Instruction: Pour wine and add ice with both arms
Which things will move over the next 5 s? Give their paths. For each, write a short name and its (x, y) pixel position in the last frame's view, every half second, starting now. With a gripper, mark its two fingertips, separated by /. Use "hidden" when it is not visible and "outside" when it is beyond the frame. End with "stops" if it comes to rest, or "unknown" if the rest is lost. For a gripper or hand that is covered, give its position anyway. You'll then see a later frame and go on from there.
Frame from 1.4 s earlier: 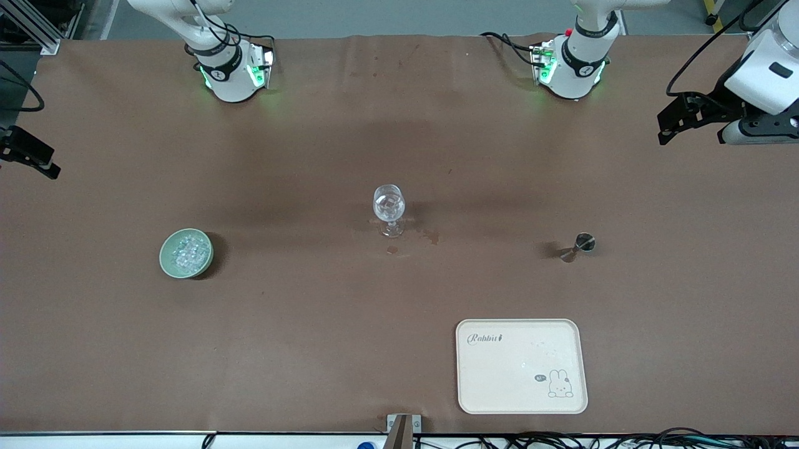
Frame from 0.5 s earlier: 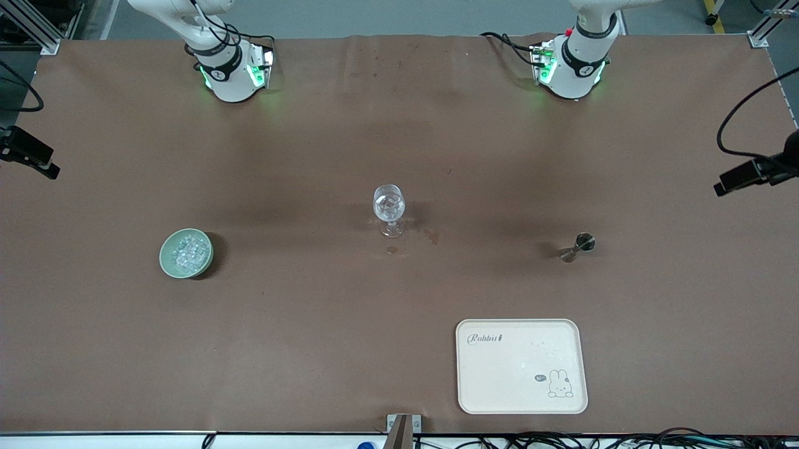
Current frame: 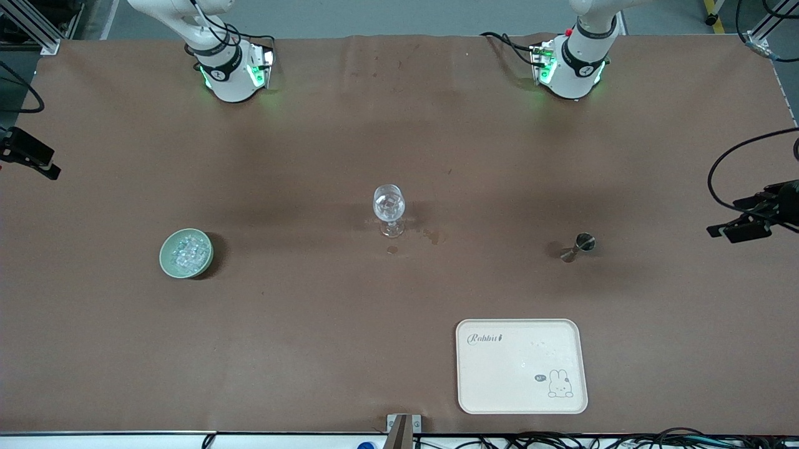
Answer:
clear ice cube: (190, 254) (190, 254) (190, 254) (190, 254) (190, 254) (190, 254) (190, 254) (190, 254) (190, 254) (181, 255) (149, 243)
robot's left gripper: (709, 232)/(733, 208) (661, 250)/(674, 218) (627, 256)/(634, 223) (603, 261)/(607, 228) (592, 262)/(595, 230) (585, 263)/(588, 232) (579, 264)/(582, 234) (572, 261)/(575, 234) (571, 259)/(574, 236) (570, 256)/(571, 242) (565, 255)/(566, 248)
robot's right gripper: outside/(55, 175) (19, 186)/(71, 189) (63, 224)/(108, 227) (93, 236)/(133, 239) (125, 241)/(162, 243) (151, 248)/(183, 249) (167, 249)/(188, 249) (172, 253)/(191, 253) (178, 253)/(190, 254) (174, 254)/(184, 255) (141, 254)/(152, 254)

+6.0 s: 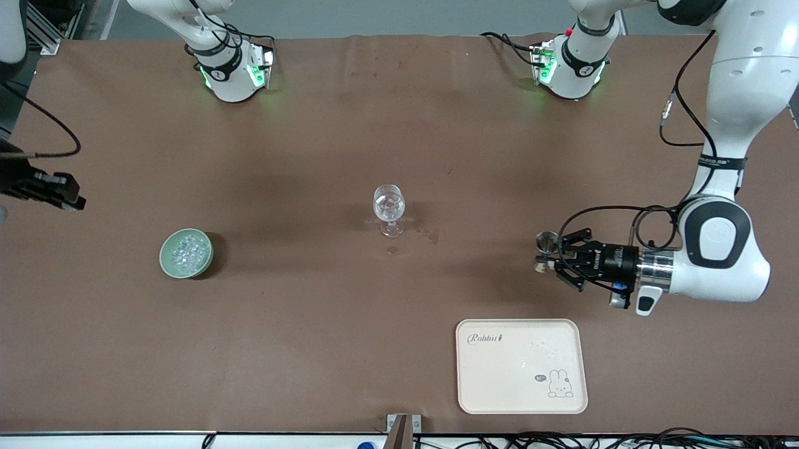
metal jigger: (544, 249) (506, 241) (451, 227) (424, 211) (410, 201) (404, 197) (402, 195) (401, 193) (402, 194) (408, 200) (415, 205)
clear ice cube: (71, 208) (66, 187) stops
robot's left gripper: (538, 258)/(540, 250) (499, 251)/(502, 242) (448, 238)/(451, 230) (427, 221)/(430, 213) (417, 211)/(419, 203) (413, 207)/(415, 198) (413, 204)/(415, 196) (415, 203)/(417, 195) (416, 201)/(418, 193) (416, 201)/(419, 193) (408, 200)/(411, 192)
robot's right gripper: (68, 205)/(82, 206) (61, 180)/(76, 180) stops

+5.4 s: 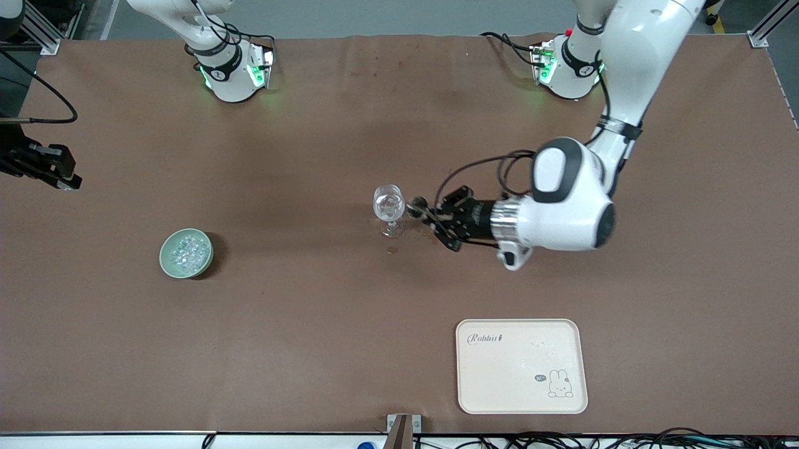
metal jigger: (419, 210) (507, 288) (543, 333) (557, 347) (556, 345) stops
clear ice cube: (67, 188) (72, 188) (128, 187) (275, 187) (339, 192) (390, 197) (390, 198) (390, 200) (390, 205) stops
robot's left gripper: (426, 223)/(428, 214) (503, 299)/(501, 289) (538, 345)/(534, 335) (554, 356)/(550, 348) (553, 353)/(549, 345) (551, 352)/(546, 344) (545, 351)/(541, 343) (548, 355)/(538, 337) (570, 364)/(551, 329) (611, 341)/(602, 304) (637, 315)/(643, 280)
robot's right gripper: (63, 184)/(78, 184) (63, 184)/(78, 184) (117, 182)/(132, 182) (279, 186)/(292, 186) (365, 191)/(377, 192) (385, 186)/(396, 186) (384, 187)/(396, 188) (373, 186)/(406, 188) (311, 208)/(352, 217) (148, 229)/(191, 241) (66, 200)/(110, 209)

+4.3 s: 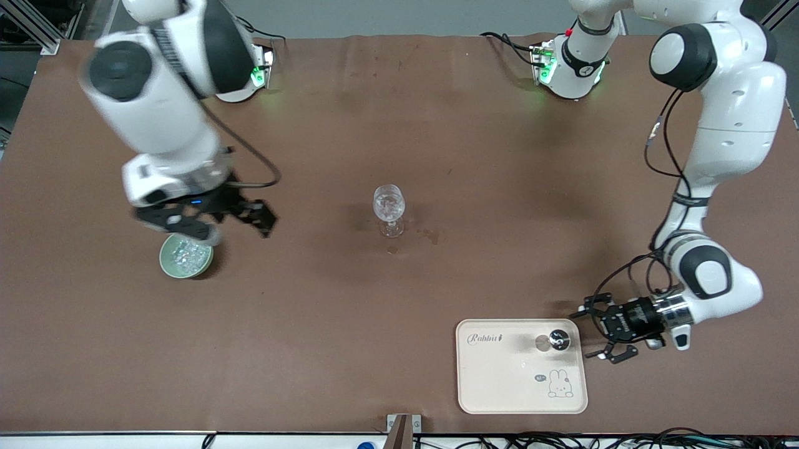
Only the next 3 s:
robot's left gripper: (587, 356)/(572, 319) (627, 328)/(624, 292) (631, 289)/(655, 262) (652, 224)/(699, 217) (673, 169)/(727, 169) (669, 150)/(723, 150) (671, 149)/(725, 149)
robot's right gripper: (221, 220)/(263, 234) (103, 219)/(147, 230) (33, 183)/(80, 190) outside/(32, 159) outside/(42, 156) (15, 164)/(68, 166) (40, 168)/(91, 170)

